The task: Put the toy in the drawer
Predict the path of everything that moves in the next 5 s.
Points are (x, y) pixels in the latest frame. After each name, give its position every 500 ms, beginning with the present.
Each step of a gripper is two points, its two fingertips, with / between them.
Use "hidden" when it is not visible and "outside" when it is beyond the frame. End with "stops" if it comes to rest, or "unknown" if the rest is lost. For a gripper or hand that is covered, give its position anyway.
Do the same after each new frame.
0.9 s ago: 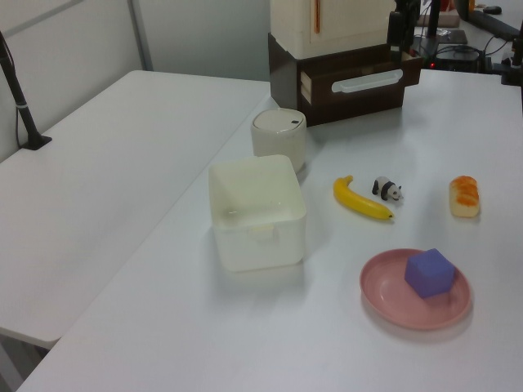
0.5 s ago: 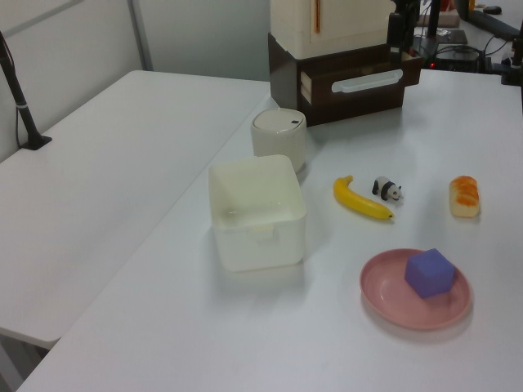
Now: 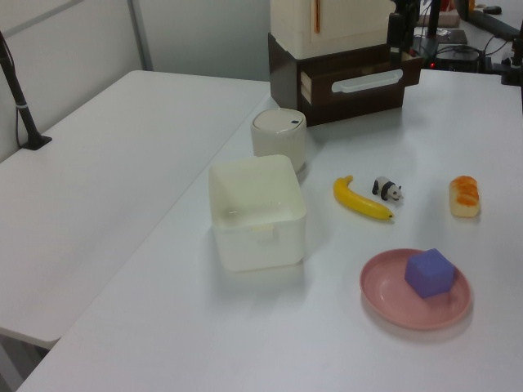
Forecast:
gripper: (407, 46)/(395, 62) (407, 46)/(395, 62) (407, 46)/(395, 62) (407, 48)/(395, 63) (404, 52)/(392, 68) (401, 61)/(389, 77) (401, 73)/(389, 90) (404, 94)/(392, 111) (408, 125)/(392, 142) (401, 157)/(380, 173) (392, 177)/(377, 189)

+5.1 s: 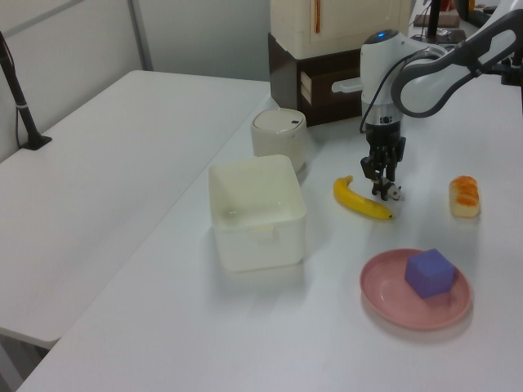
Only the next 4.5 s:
panda toy: (387, 189) (386, 181) (378, 144) (367, 93) (366, 63) (367, 51) hidden hidden hidden hidden
gripper: (391, 180)/(378, 189) (388, 180)/(380, 186) (376, 136)/(371, 143) (365, 80)/(364, 86) (364, 59)/(365, 66) (365, 48)/(366, 56) (361, 44)/(364, 59) (346, 58)/(342, 76) (366, 65)/(354, 82) (380, 62)/(364, 80)

